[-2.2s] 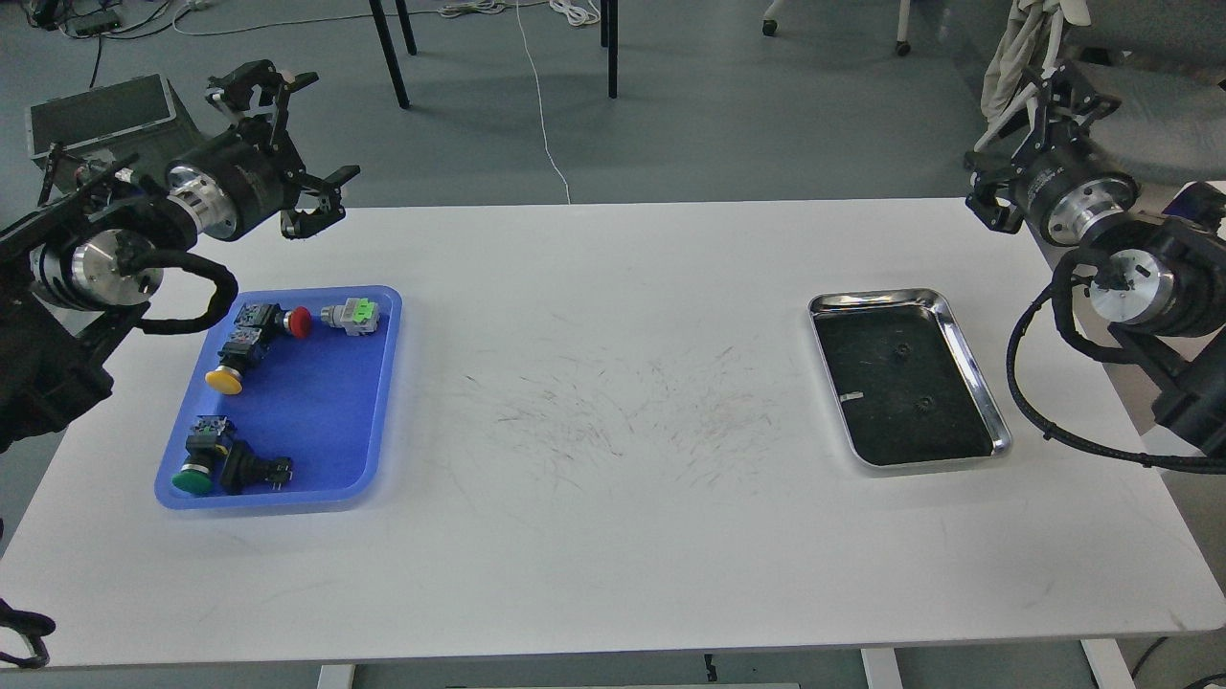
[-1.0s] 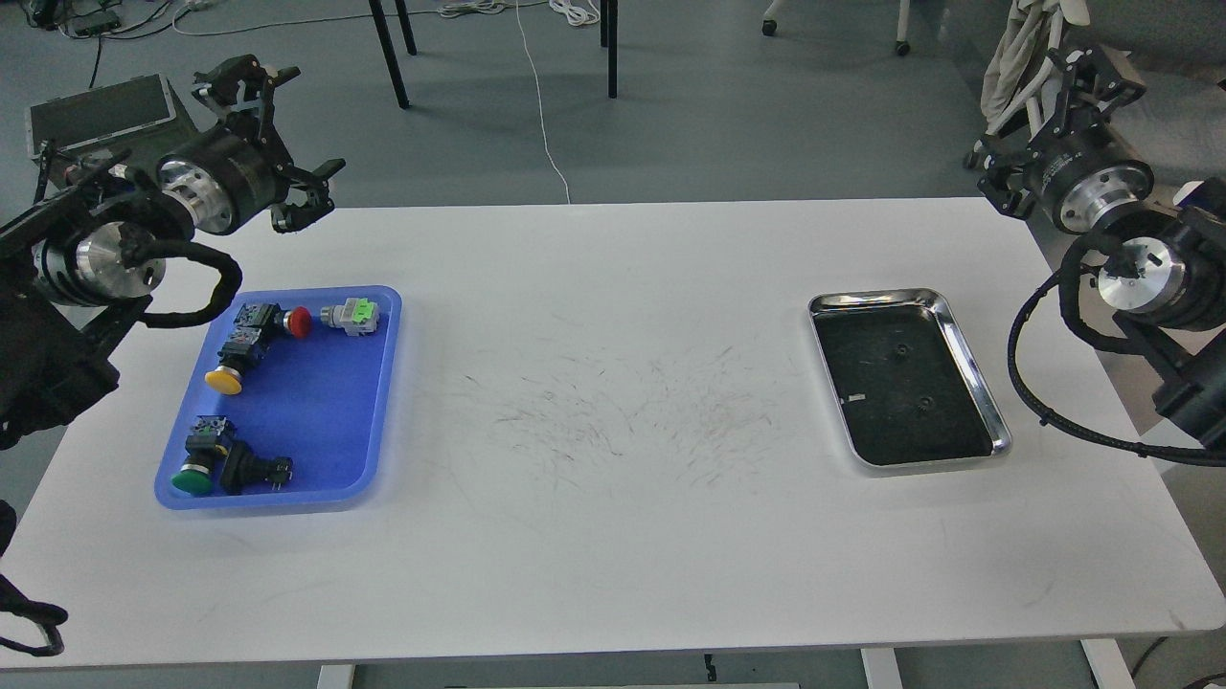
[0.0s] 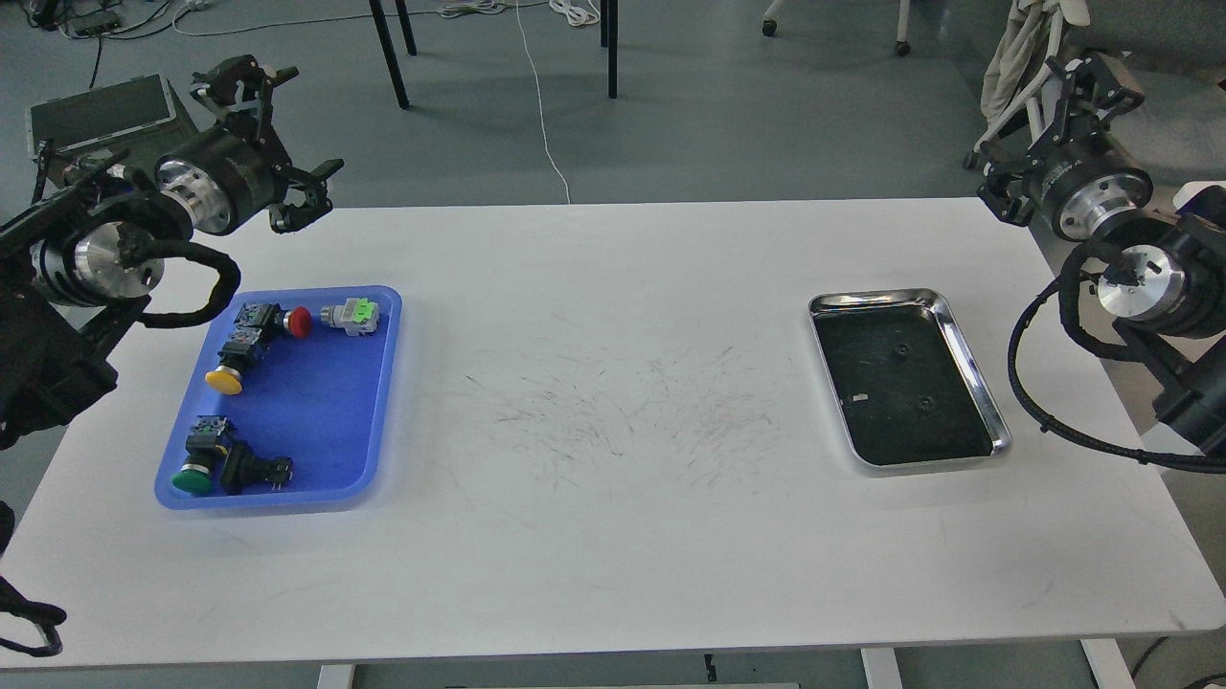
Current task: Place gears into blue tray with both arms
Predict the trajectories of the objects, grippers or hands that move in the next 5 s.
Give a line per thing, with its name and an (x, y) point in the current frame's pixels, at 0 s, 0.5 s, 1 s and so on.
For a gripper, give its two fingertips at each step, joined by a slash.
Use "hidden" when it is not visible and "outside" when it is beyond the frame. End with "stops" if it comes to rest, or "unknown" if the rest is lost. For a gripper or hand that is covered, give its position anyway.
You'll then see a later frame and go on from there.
robot's left gripper: (294, 77)/(338, 159) (288, 76)/(333, 158) (290, 77)/(334, 159) (277, 78)/(323, 159) (273, 76)/(319, 157) (261, 70)/(309, 153) (256, 69)/(304, 152) (251, 68)/(299, 151) (242, 67)/(291, 150) stops
robot's right gripper: (1058, 63)/(994, 141) (1062, 67)/(999, 144) (1059, 70)/(996, 147) (1087, 57)/(1016, 134) (1074, 65)/(1009, 143) (1000, 91)/(1013, 165) (924, 220)/(986, 248) (886, 292)/(954, 293) (895, 342)/(960, 335) (877, 353)/(926, 347) (887, 351)/(924, 346)

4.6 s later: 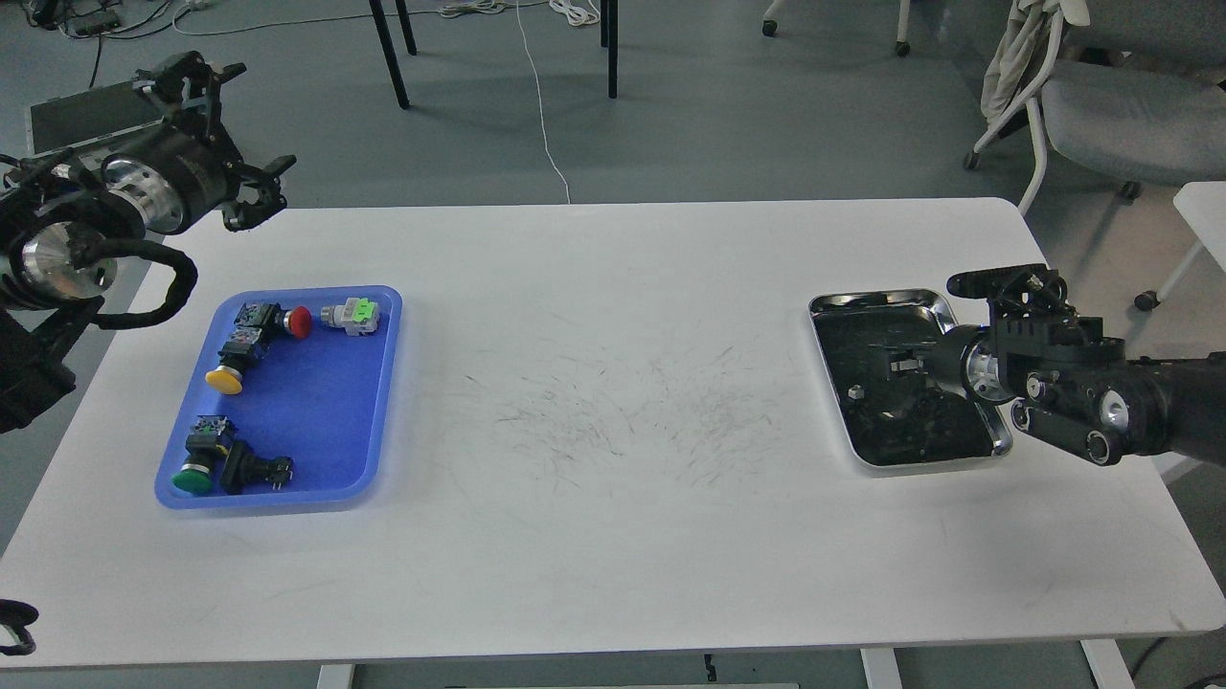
small black gear: (900, 350) (900, 350) (898, 350) (878, 293) (737, 212) (563, 281) (544, 347) (562, 363) (556, 397) (556, 411) (560, 417)
robot's left gripper: (241, 72)/(290, 155) (243, 75)/(291, 157) (243, 76)/(292, 158) (242, 75)/(290, 157) (211, 63)/(263, 147) (179, 54)/(234, 140) (167, 51)/(224, 137) (136, 40)/(195, 129) (116, 33)/(176, 124) (99, 28)/(161, 121) (90, 24)/(153, 118)
robot's right gripper: (878, 356)/(925, 350) (890, 350)/(923, 346) (899, 357)/(906, 356) (894, 329)/(895, 329) (769, 194)/(770, 194) (565, 279)/(565, 279) (554, 355)/(554, 354) (572, 362)/(572, 362) (560, 408)/(561, 408) (573, 417)/(573, 416) (568, 431)/(586, 401)

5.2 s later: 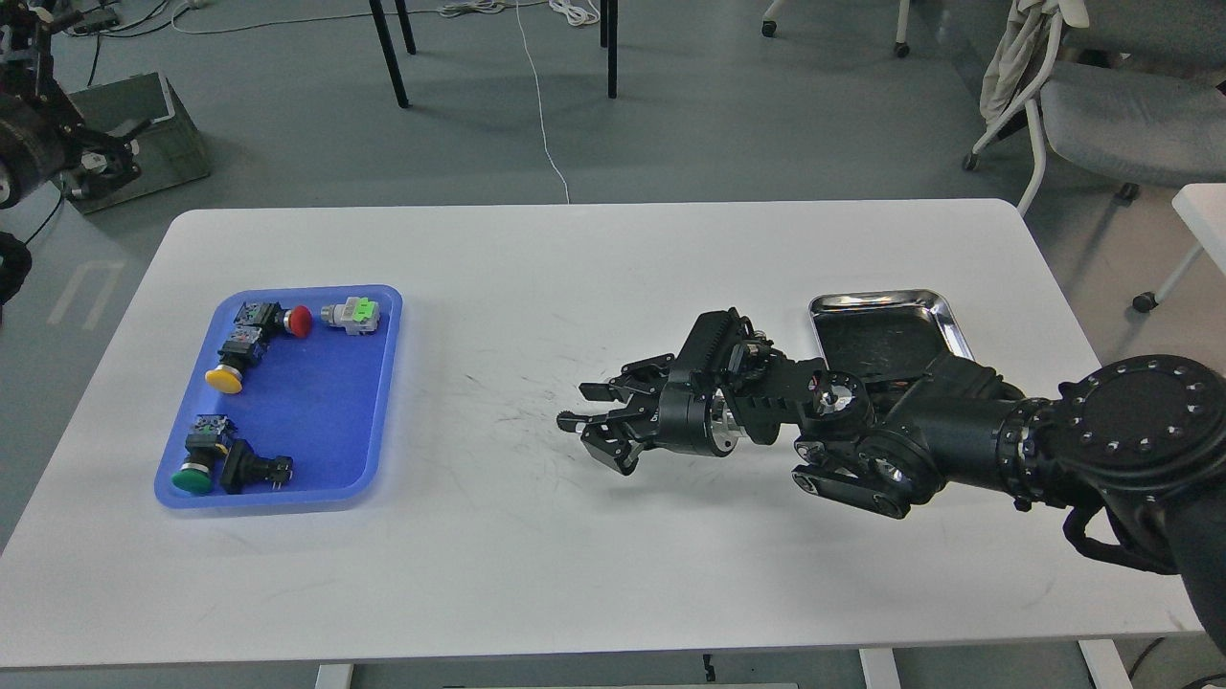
robot's left gripper: (76, 22)/(141, 116) (98, 35)/(153, 131) (232, 121)/(240, 214) (346, 196)/(319, 271) (438, 194)/(408, 258) (539, 218)/(516, 263) (587, 316)/(543, 291) (609, 333)/(564, 309) (614, 409)/(576, 357) (607, 392)/(565, 346) (608, 421)/(576, 369)
robot's right gripper: (568, 430)/(589, 397) (557, 287)/(597, 265) (687, 65)/(723, 105) (914, 26)/(912, 97) (1022, 26)/(989, 104) (1029, 42)/(994, 118) (1028, 46)/(995, 122) (1076, 69)/(1036, 144) (1078, 88)/(1042, 161) stops

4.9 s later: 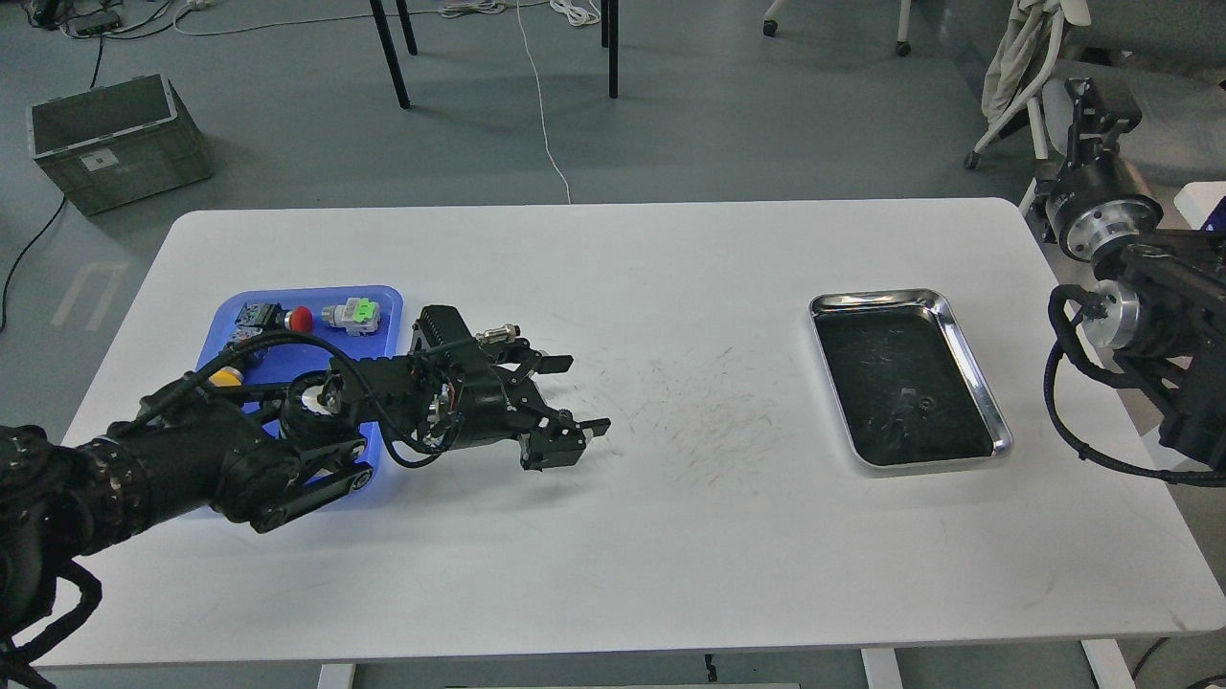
small black gear: (561, 419) (561, 419) (561, 419) (561, 419) (561, 419) (561, 419) (563, 423) (569, 425) (557, 414) (545, 403) (523, 360)
robot's left gripper: (610, 422)/(578, 370) (597, 370)/(562, 331) (576, 338)/(538, 315) (598, 404)/(562, 368) (592, 421)/(558, 387) (604, 413)/(573, 381) (602, 427)/(577, 403) (598, 436)/(580, 418) (597, 438)/(583, 423) (576, 417)/(566, 407) (546, 369)/(535, 359)
robot's right gripper: (1081, 85)/(1046, 158) (1083, 87)/(1049, 160) (1087, 94)/(1053, 167) (1086, 90)/(1052, 164) (1090, 93)/(1056, 166) (1083, 99)/(1051, 172) (1079, 100)/(1049, 172) (1079, 102)/(1048, 174) stops

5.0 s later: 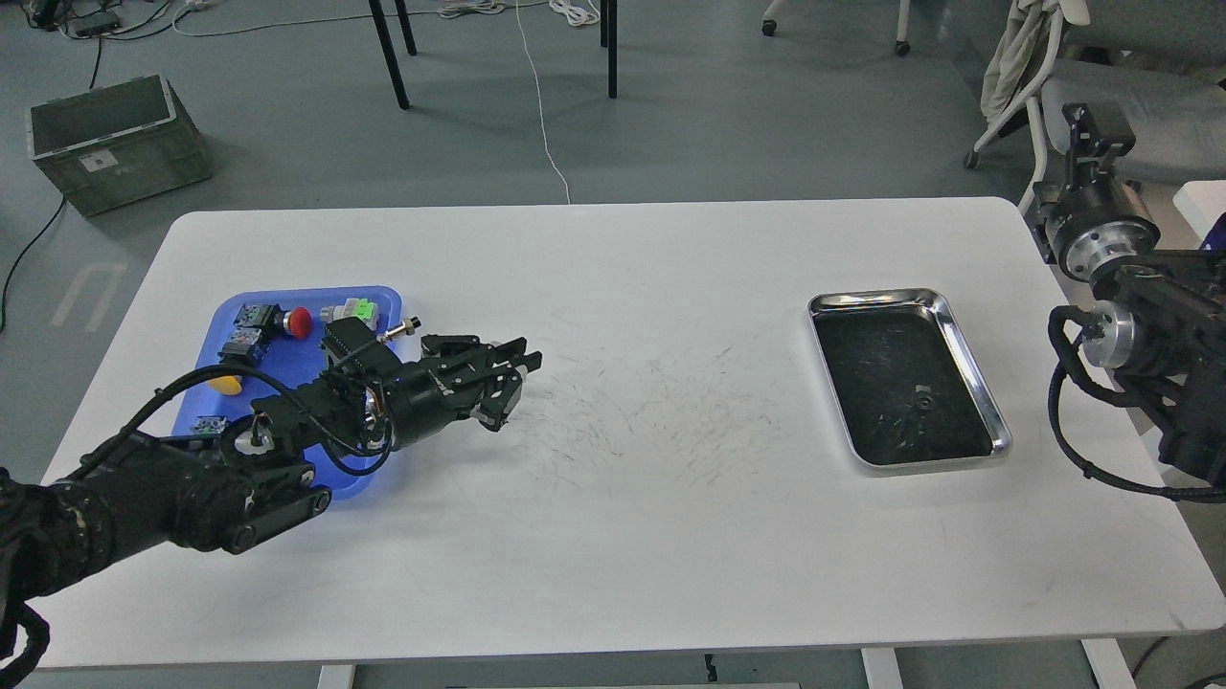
small black gear: (521, 356) (405, 319) (325, 325) (307, 346) (316, 361) stops
robot's left gripper: (544, 365)/(533, 355) (435, 293)/(423, 284) (333, 334)/(320, 327) (317, 355)/(302, 347) (339, 359)/(299, 339) (308, 286)/(240, 278) (174, 127)/(123, 165) (192, 34)/(194, 106) (307, 13)/(315, 88) (355, 57)/(355, 126) (346, 75)/(347, 142)
robot's right gripper: (1077, 110)/(1047, 181) (1073, 113)/(1043, 184) (1069, 111)/(1040, 183) (1075, 110)/(1045, 182) (1074, 111)/(1044, 182) (1068, 111)/(1039, 182) (980, 101)/(977, 169) (900, 128)/(922, 183) (852, 189)/(892, 219) (874, 272)/(928, 265) (934, 370)/(985, 354)

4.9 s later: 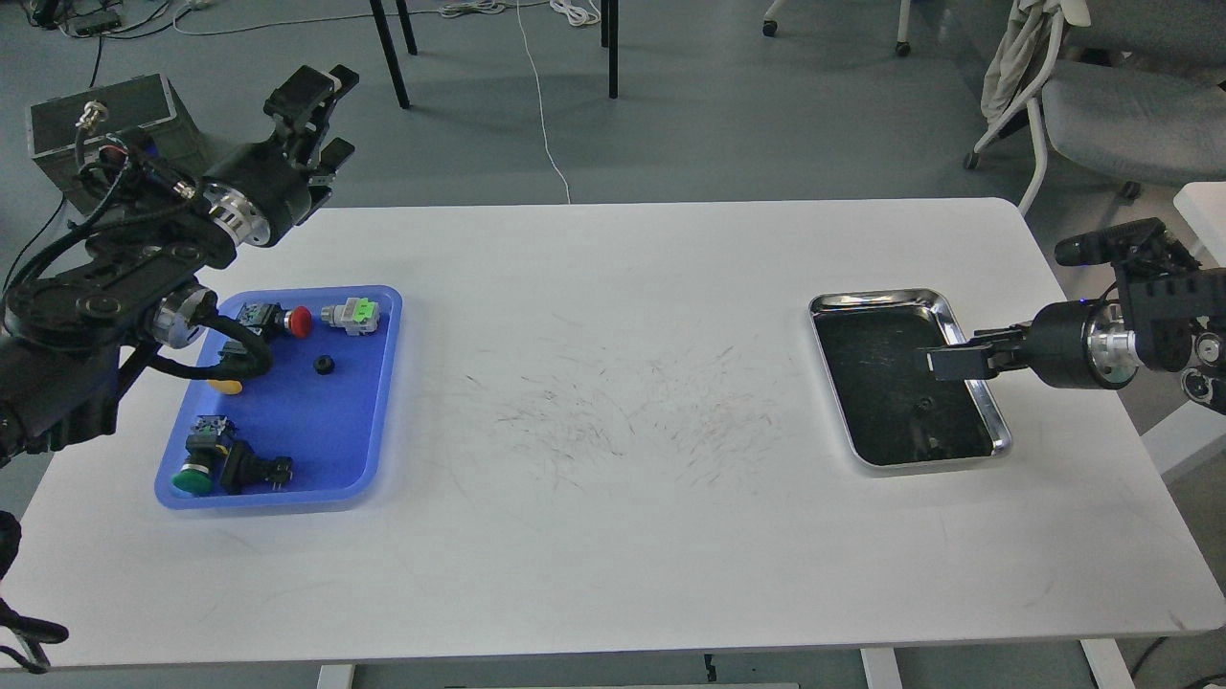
small black gear: (925, 404) (925, 404) (925, 404) (925, 404) (925, 404) (925, 404) (925, 404) (922, 406) (919, 408) (925, 403) (899, 322)
robot's left gripper: (349, 74)/(349, 141) (339, 80)/(341, 147) (333, 78)/(335, 145) (326, 77)/(328, 144) (321, 78)/(323, 145) (320, 78)/(321, 145) (317, 77)/(318, 144) (303, 76)/(305, 143) (301, 77)/(303, 144) (301, 78)/(303, 145) (286, 72)/(289, 140)
robot's right gripper: (921, 359)/(974, 343) (956, 385)/(1009, 368) (930, 402)/(978, 386) (923, 406)/(961, 392) (918, 412)/(953, 399) (919, 414)/(949, 403) (920, 423)/(949, 412) (915, 415)/(944, 403) (923, 418)/(934, 413) (935, 411)/(936, 411) (925, 336)/(925, 336)

